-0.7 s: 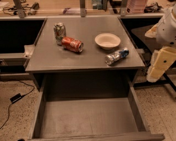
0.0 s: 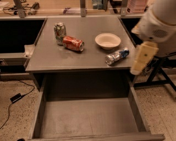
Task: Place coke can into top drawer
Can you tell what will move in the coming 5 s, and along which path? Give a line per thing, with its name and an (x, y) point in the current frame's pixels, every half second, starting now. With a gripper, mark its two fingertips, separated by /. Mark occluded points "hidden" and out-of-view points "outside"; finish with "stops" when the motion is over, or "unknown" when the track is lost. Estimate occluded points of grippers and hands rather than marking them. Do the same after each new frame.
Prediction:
red coke can: (73, 44) (73, 44) (72, 44) (72, 44) (73, 44) (73, 44) (73, 44) (73, 44) (70, 45) (67, 47) (67, 56)
robot gripper with yellow fingers: (134, 73)/(132, 31) (113, 66)/(112, 28) (91, 60)/(93, 25) (82, 54)/(87, 25) (73, 49)/(81, 25) (68, 47)/(79, 27) (65, 49)/(79, 31) (66, 50)/(75, 39) (67, 50)/(72, 42) (64, 53)/(69, 44) (64, 62)/(68, 53)

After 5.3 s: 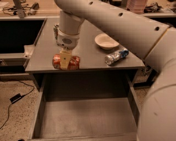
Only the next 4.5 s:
red coke can: (66, 62) (68, 76) (69, 78) (71, 84) (74, 89) (76, 93) (78, 94) (81, 97) (82, 99) (83, 100)
robot gripper with yellow fingers: (64, 69)/(68, 59) (66, 83)/(68, 73) (67, 86)/(69, 75) (70, 91)/(71, 81) (73, 96)/(73, 86) (75, 100)/(75, 91) (76, 101)/(76, 92) (80, 104)/(79, 95) (81, 106)/(80, 97) (81, 107)/(80, 97)

